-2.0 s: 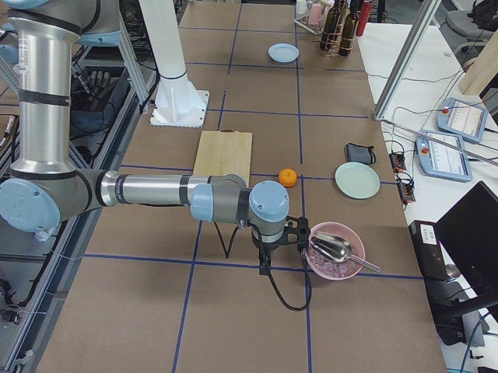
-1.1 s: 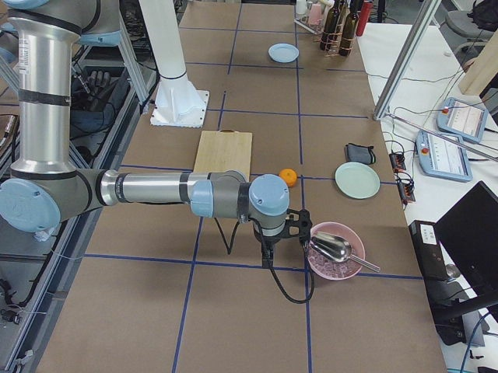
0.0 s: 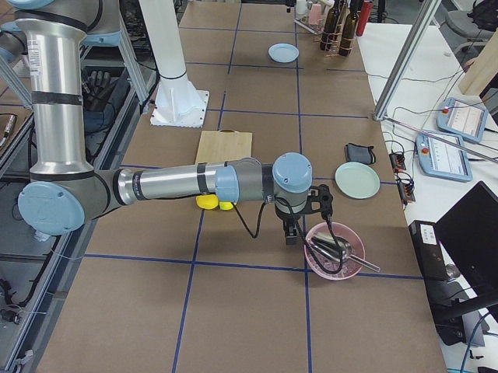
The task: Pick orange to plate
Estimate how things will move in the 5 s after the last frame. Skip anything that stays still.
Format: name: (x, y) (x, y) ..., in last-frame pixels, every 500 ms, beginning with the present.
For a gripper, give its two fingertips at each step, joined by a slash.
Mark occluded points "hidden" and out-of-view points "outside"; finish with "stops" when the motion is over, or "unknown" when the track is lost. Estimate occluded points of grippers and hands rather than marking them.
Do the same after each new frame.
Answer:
light blue plate: (283, 53) (283, 53) (283, 53) (283, 53) (283, 53) (283, 53) (283, 53) (287, 49) (290, 45) (292, 46) (290, 67)
left gripper (near arm): (291, 244)/(291, 238) (293, 238)/(293, 232) (294, 234)/(294, 228) (294, 232)/(294, 226) (294, 230)/(294, 224) (294, 227)/(294, 221) (293, 223)/(293, 216) (295, 212)/(295, 206) (296, 201)/(296, 195) (296, 191)/(296, 185) (292, 184)/(292, 177)
right gripper (far arm): (289, 12)/(289, 9) (283, 28)/(283, 24) (282, 37)/(282, 33) (284, 41)/(284, 37) (285, 44)/(285, 40) (285, 46)/(285, 42) (283, 47)/(283, 44) (286, 42)/(286, 39) (289, 37)/(289, 34) (291, 37)/(291, 35) (287, 57)/(286, 55)

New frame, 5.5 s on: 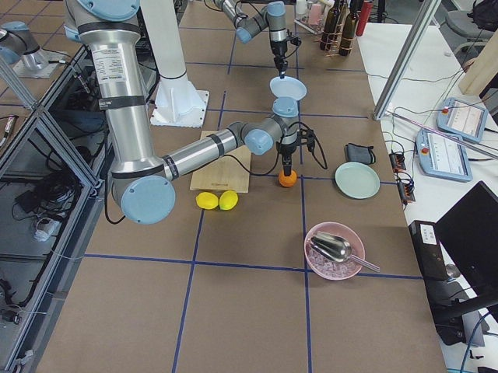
orange: (287, 178) (287, 178) (287, 178) (287, 178) (287, 178) (287, 175) (289, 157) (291, 140) (290, 126) (287, 115) (286, 108)
light blue plate: (288, 89) (285, 97) (283, 104) (281, 111) (281, 111) (281, 111) hidden hidden hidden hidden (281, 111)
left gripper (near arm): (287, 176)/(287, 169) (288, 177)/(288, 171) (289, 179)/(289, 172) (289, 181)/(289, 173) (289, 183)/(289, 175) (288, 182)/(288, 173) (289, 165)/(289, 156) (289, 148)/(290, 139) (288, 134)/(289, 126) (284, 121)/(286, 114) (283, 112)/(284, 106)
right gripper (far arm): (282, 78)/(282, 76) (285, 79)/(282, 76) (288, 79)/(283, 76) (290, 79)/(283, 76) (292, 75)/(285, 72) (293, 69)/(287, 66) (294, 55)/(290, 52) (295, 42)/(292, 39) (294, 31)/(293, 28) (293, 23)/(292, 19) (292, 17)/(291, 14)

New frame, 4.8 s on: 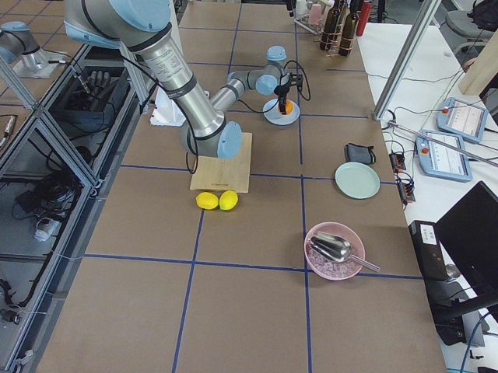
left gripper (near arm): (282, 113)/(284, 106) (283, 111)/(284, 104) (283, 108)/(284, 103) (289, 126)/(291, 121) (294, 144)/(297, 139) (295, 177)/(299, 173) (291, 227)/(295, 223) (287, 269)/(292, 265) (285, 276)/(288, 271) (282, 283)/(284, 277) (282, 286)/(283, 280)

